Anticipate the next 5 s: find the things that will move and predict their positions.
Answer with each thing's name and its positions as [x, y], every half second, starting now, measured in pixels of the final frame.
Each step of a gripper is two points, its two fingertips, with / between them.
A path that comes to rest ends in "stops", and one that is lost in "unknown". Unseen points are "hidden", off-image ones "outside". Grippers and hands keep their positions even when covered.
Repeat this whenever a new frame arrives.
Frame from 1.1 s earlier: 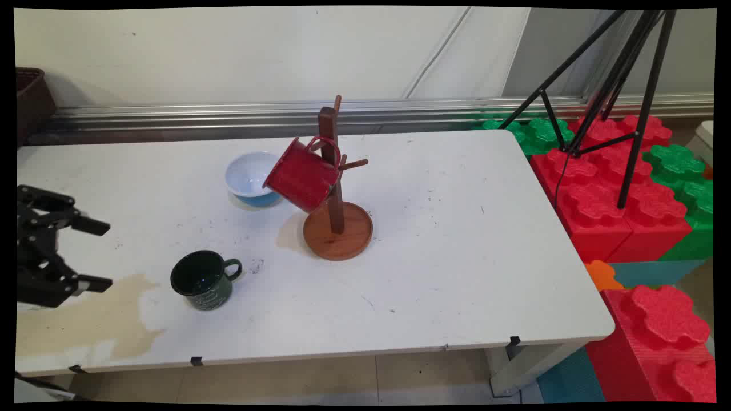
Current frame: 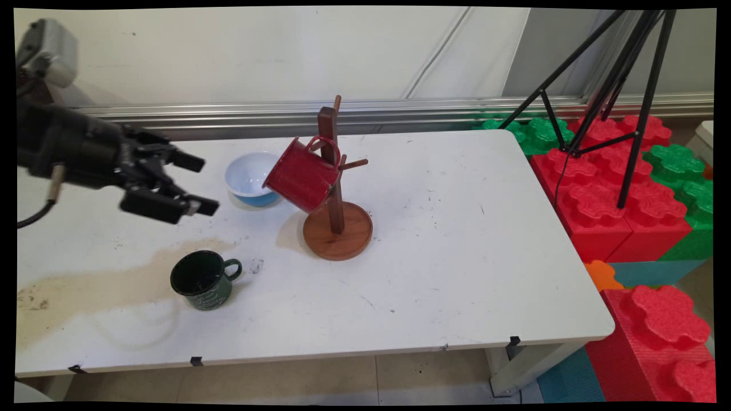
red mug: [304, 175] [304, 175] [304, 175] [306, 175] [305, 170] [303, 167] [296, 171] [284, 185] [274, 212] [258, 228] [265, 242]
gripper: [203, 164]/[217, 208] [252, 157]/[266, 197] [278, 162]/[290, 197] [292, 171]/[305, 197] [299, 179]/[308, 194] [302, 185]/[307, 193] [297, 190]/[302, 198] [286, 207]/[290, 215] [274, 237]/[278, 247] [258, 254]/[262, 262] [267, 266]/[271, 274]

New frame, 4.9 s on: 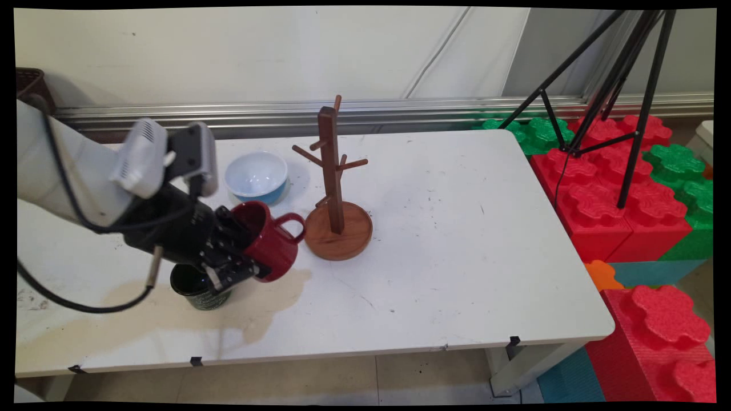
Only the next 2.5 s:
red mug: [264, 241] [271, 250] [276, 257] [287, 261] [290, 264] [291, 266]
gripper: [266, 265]/[270, 273] [276, 273]/[278, 280] [281, 277]/[283, 284] [290, 279]/[292, 286] [294, 283]/[296, 289] [296, 284]/[298, 291]

